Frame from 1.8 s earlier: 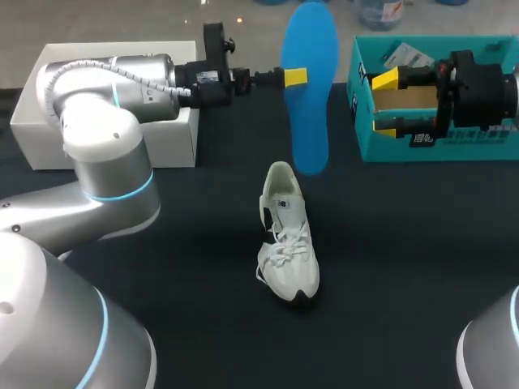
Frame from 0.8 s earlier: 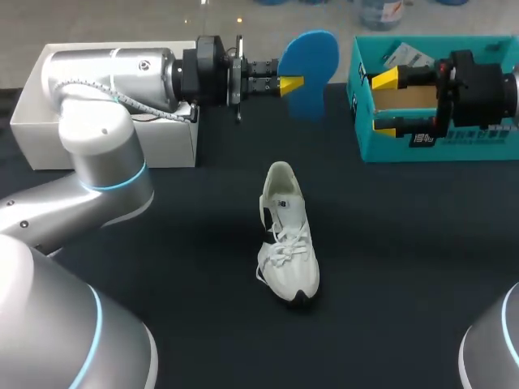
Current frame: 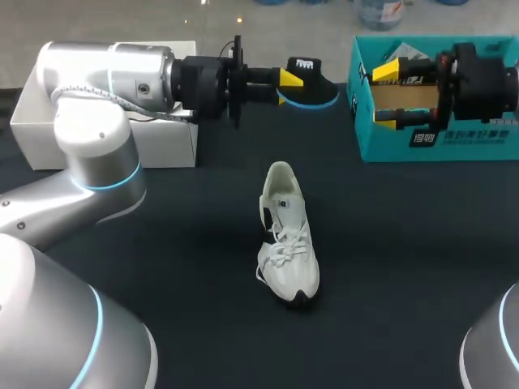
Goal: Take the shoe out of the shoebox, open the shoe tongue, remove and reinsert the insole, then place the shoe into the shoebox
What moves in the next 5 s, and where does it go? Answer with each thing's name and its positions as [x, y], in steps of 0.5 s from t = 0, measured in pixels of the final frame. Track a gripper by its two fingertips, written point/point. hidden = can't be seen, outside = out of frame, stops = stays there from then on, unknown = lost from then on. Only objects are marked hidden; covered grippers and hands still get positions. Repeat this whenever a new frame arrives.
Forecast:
black and blue insole: [309, 84] [307, 83] [310, 87] [317, 84] [317, 82] [320, 77] [326, 66] [324, 61] [318, 55] [316, 51] [308, 58]
robot's left gripper: [302, 85]/[302, 89] [302, 88]/[302, 90] [304, 92]/[304, 95] [313, 89]/[313, 92] [312, 85]/[312, 88] [301, 81]/[298, 100] [245, 81]/[235, 107] [204, 73]/[194, 98] [190, 68]/[181, 92] stops
robot's right gripper: [373, 78]/[373, 115] [359, 68]/[360, 105] [344, 78]/[346, 97] [328, 77]/[329, 93] [322, 85]/[322, 91] [324, 82]/[325, 84] [334, 75]/[334, 77] [329, 73]/[329, 74] [322, 68]/[323, 68] stops

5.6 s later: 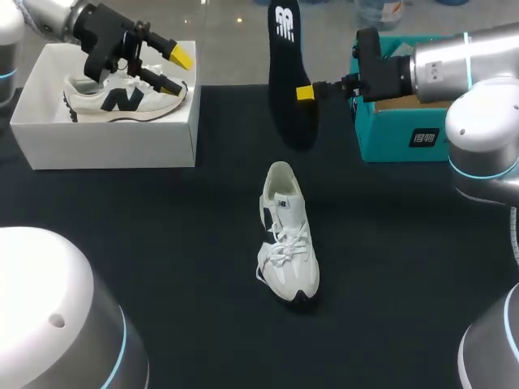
black and blue insole: [290, 73] [288, 75] [292, 104] [301, 130] [301, 121] [306, 126] [305, 118] [298, 130] [282, 125] [264, 115] [266, 123]
robot's right gripper: [297, 95]/[298, 94] [294, 96]/[295, 95] [297, 123]/[298, 123] [306, 148]/[306, 148] [304, 140]/[305, 140] [311, 142]/[312, 141] [307, 138]/[308, 137] [303, 148]/[303, 148] [295, 128]/[296, 128] [268, 132]/[268, 132] [268, 153]/[268, 153]

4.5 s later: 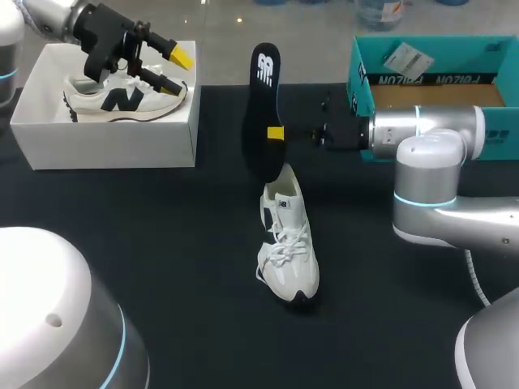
black and blue insole: [264, 115] [266, 123] [268, 130] [270, 138] [285, 134] [282, 157] [281, 173] [282, 172] [283, 171] [283, 178] [282, 191]
robot's right gripper: [268, 132]/[268, 132] [268, 153]/[268, 153] [277, 140]/[277, 139] [273, 154]/[274, 154] [289, 151]/[290, 150] [287, 173]/[287, 173] [285, 192]/[285, 191] [288, 182]/[291, 178] [295, 163]/[296, 161] [290, 166]/[290, 166] [288, 189]/[288, 189]

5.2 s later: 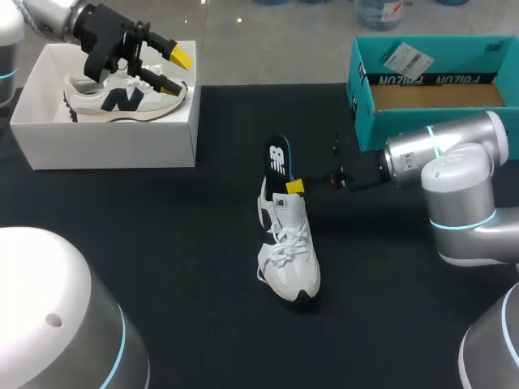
black and blue insole: [282, 196] [282, 201] [282, 207] [283, 215] [284, 221] [285, 226] [285, 231] stops
robot's right gripper: [287, 189]/[288, 189] [287, 169]/[288, 167] [287, 183]/[287, 183] [287, 194]/[289, 193] [285, 176]/[288, 173] [283, 177]/[283, 177] [281, 194]/[281, 194] [278, 188]/[284, 185] [274, 173]/[285, 169] [276, 155]/[286, 158] [281, 152]/[281, 152]

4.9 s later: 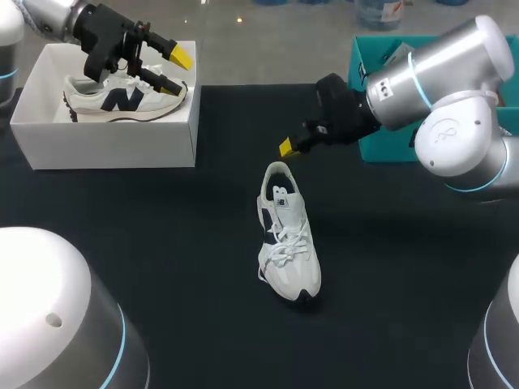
robot's right gripper: [281, 152]/[282, 152] [283, 158]/[283, 158] [280, 172]/[280, 172] [279, 176]/[279, 176] [278, 177]/[278, 177] [278, 198]/[278, 198] [280, 200]/[280, 200] [286, 204]/[286, 204] [279, 208]/[279, 208] [285, 203]/[285, 203] [280, 208]/[280, 208]

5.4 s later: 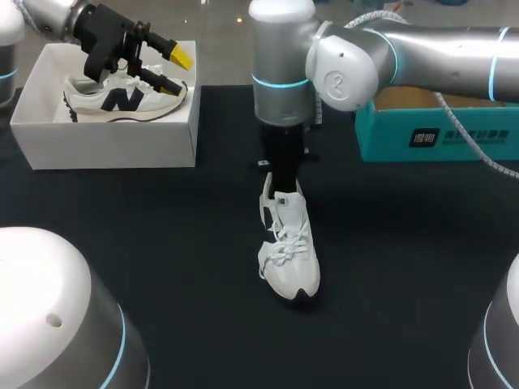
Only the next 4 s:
robot's right gripper: [283, 204]/[283, 204] [286, 210]/[289, 210] [272, 211]/[305, 210] [266, 210]/[307, 208] [260, 212]/[303, 210] [271, 218]/[295, 217] [290, 214]/[290, 214] [292, 210]/[292, 210] [288, 218]/[288, 218]

